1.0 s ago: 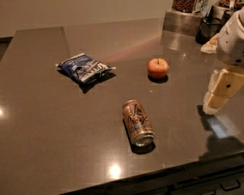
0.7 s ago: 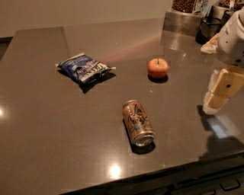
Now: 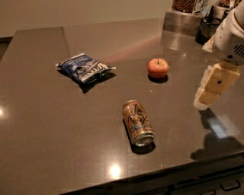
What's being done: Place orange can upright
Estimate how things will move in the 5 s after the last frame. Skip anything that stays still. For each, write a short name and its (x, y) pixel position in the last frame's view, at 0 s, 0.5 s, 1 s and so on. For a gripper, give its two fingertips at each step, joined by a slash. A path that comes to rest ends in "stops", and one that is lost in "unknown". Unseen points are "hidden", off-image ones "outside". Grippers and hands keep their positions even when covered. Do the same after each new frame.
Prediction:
robot gripper: (199, 106)/(204, 48) (189, 104)/(203, 49) (178, 102)/(202, 51) (164, 104)/(194, 56) (151, 106)/(186, 62) (137, 108)/(178, 70) (124, 112)/(172, 84) (114, 116)/(165, 96) (106, 119)/(159, 100) (109, 120)/(155, 104) (121, 119)/(146, 109)

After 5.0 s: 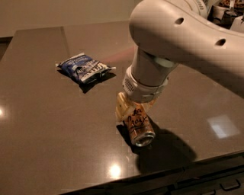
orange can: (138, 123) (141, 114) (143, 104) (146, 96) (147, 90) (149, 86) (154, 87) (159, 90) (162, 94) (165, 97) (165, 99)
robot gripper: (121, 119)/(146, 109) (125, 108)/(148, 98) (128, 97)/(149, 88) (131, 88)/(150, 78) (134, 82)/(151, 72) (138, 77)/(153, 67) (146, 81)/(161, 69) (153, 86)/(167, 72) (156, 92)/(171, 76) (159, 95)/(175, 80) (159, 99)/(175, 82)

